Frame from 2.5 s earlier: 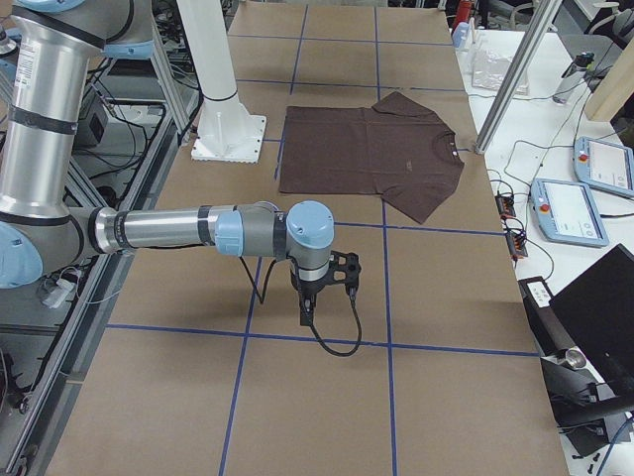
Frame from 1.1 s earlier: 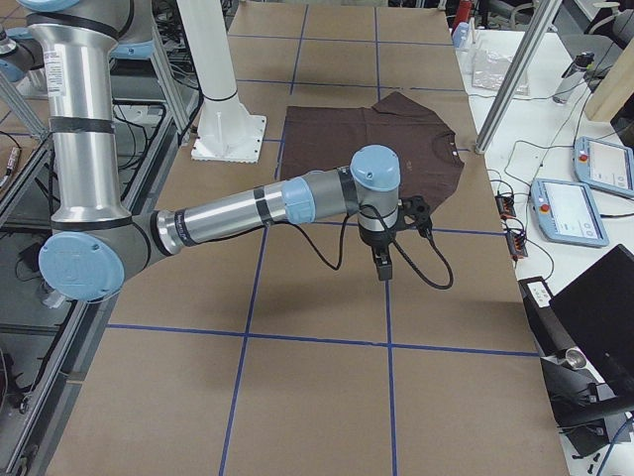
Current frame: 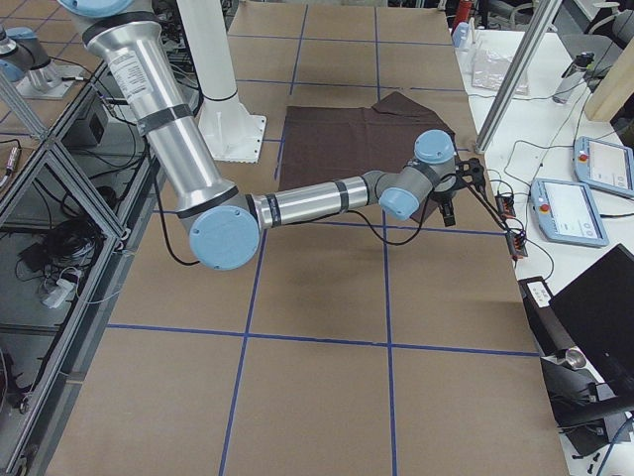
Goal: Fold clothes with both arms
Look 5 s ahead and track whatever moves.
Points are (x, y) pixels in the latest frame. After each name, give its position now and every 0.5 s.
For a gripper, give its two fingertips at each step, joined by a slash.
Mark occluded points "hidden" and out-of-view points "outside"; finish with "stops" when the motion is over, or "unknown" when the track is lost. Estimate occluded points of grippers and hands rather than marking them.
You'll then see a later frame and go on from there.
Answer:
robot's left gripper: outside outside outside outside outside outside outside outside outside outside outside/(387, 6)
robot's right gripper: (442, 195)/(448, 220) (431, 187)/(432, 204) (427, 202)/(428, 214) (424, 208)/(425, 220) (422, 212)/(423, 224) (421, 215)/(422, 226) (421, 220)/(421, 221) (426, 202)/(426, 203) (422, 166)/(422, 167) (416, 160)/(416, 161) (422, 149)/(422, 164)

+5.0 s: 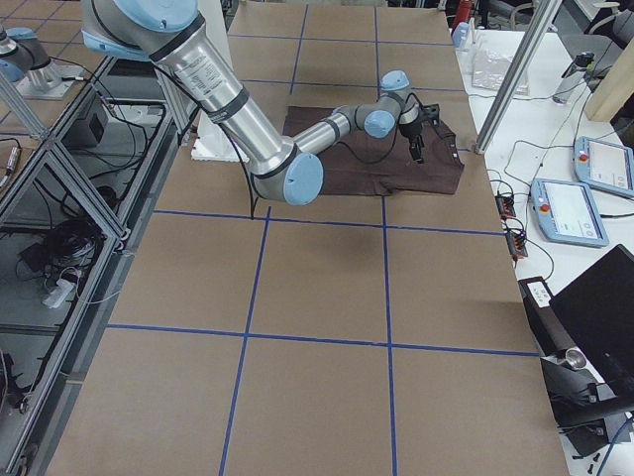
robot's left gripper: (397, 0)/(387, 9) (398, 35)/(394, 41) (399, 69)/(399, 73) (401, 86)/(401, 92) (400, 92)/(400, 97) (398, 94)/(399, 99) (398, 97)/(398, 98) (400, 98)/(400, 98) (398, 111)/(398, 111) (399, 117)/(399, 117) (399, 114)/(400, 120)
robot's right gripper: (423, 149)/(423, 164) (430, 168)/(436, 190) (429, 202)/(438, 228) (426, 209)/(436, 235) (426, 210)/(436, 237) (426, 211)/(436, 238) (426, 212)/(435, 239) (426, 212)/(435, 239) (426, 211)/(436, 238) (427, 210)/(437, 236) (427, 204)/(436, 231)

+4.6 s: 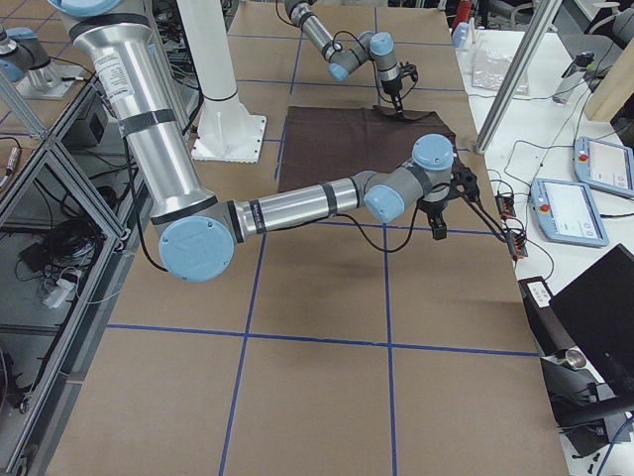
robot's left gripper: (399, 118)/(400, 118) (398, 110)/(399, 119) (380, 96)/(379, 105) (341, 91)/(339, 97) (312, 102)/(313, 107) (299, 103)/(300, 109) (293, 104)/(294, 110) (289, 106)/(290, 111) stops
robot's right gripper: (427, 209)/(437, 236) (425, 198)/(433, 225) (396, 170)/(396, 195) (345, 160)/(338, 183) (316, 160)/(306, 178) (310, 157)/(300, 175) stops

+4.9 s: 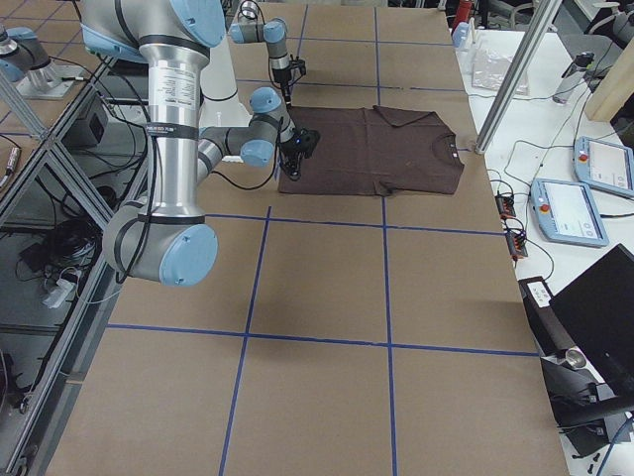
dark brown T-shirt: (369, 152) (369, 152) (369, 152) (369, 152) (369, 152) (369, 152) (369, 152) (362, 148) (351, 142) (354, 143) (361, 145)
robot's left gripper: (289, 109)/(289, 110) (289, 109)/(289, 109) (289, 109)/(289, 109) (291, 109)/(291, 109) (292, 108)/(292, 108) (293, 107)/(293, 107) (293, 107)/(293, 107) (292, 103)/(292, 103) (278, 67)/(278, 67) (285, 53)/(285, 53) (332, 54)/(332, 54)
robot's right gripper: (309, 157)/(299, 175) (306, 162)/(297, 177) (295, 172)/(289, 183) (286, 181)/(280, 191) (284, 187)/(278, 195) (283, 187)/(278, 195) (281, 191)/(280, 191) (283, 183)/(282, 183) (269, 139)/(268, 140) (272, 120)/(272, 120) (313, 122)/(313, 122)

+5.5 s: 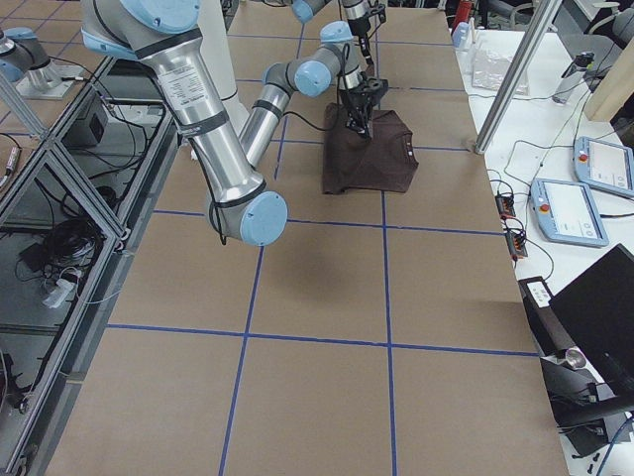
dark brown T-shirt: (367, 147) (368, 146) (369, 148) (371, 151) (371, 151) (372, 151) (372, 151) (372, 151) (372, 151) (373, 146) (374, 136)
robot's left gripper: (367, 64)/(367, 64) (389, 84)/(389, 84) (397, 99)/(397, 99) (398, 104)/(398, 105) (393, 91)/(391, 102) (361, 94)/(360, 103) (344, 105)/(343, 109) (334, 106)/(334, 109) (333, 108)/(333, 110) (333, 108)/(333, 108) (352, 94)/(352, 94)
robot's right gripper: (363, 136)/(363, 137) (399, 161)/(399, 161) (409, 183)/(409, 183) (410, 187)/(409, 189) (417, 175)/(412, 191) stops

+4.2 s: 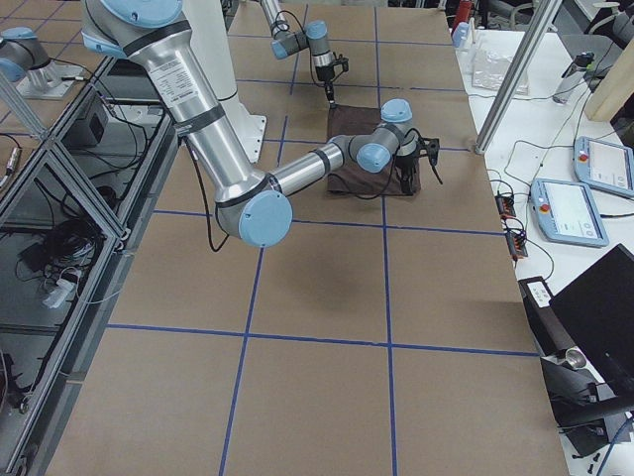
dark brown T-shirt: (372, 151) (374, 141) (376, 132) (388, 127) (398, 122) stops
robot's left gripper: (333, 109)/(333, 109) (336, 105)/(336, 105) (371, 85)/(371, 85) (411, 84)/(411, 84) (427, 86)/(427, 87) (423, 73)/(420, 85) (420, 71)/(416, 83) stops
robot's right gripper: (413, 174)/(410, 195) (413, 173)/(410, 194) (413, 172)/(410, 193) (413, 170)/(410, 190) (410, 163)/(405, 183) (404, 144)/(400, 163) (406, 135)/(403, 147) (399, 138)/(397, 146) (395, 144)/(393, 151) (393, 148)/(391, 156) (393, 150)/(392, 155)

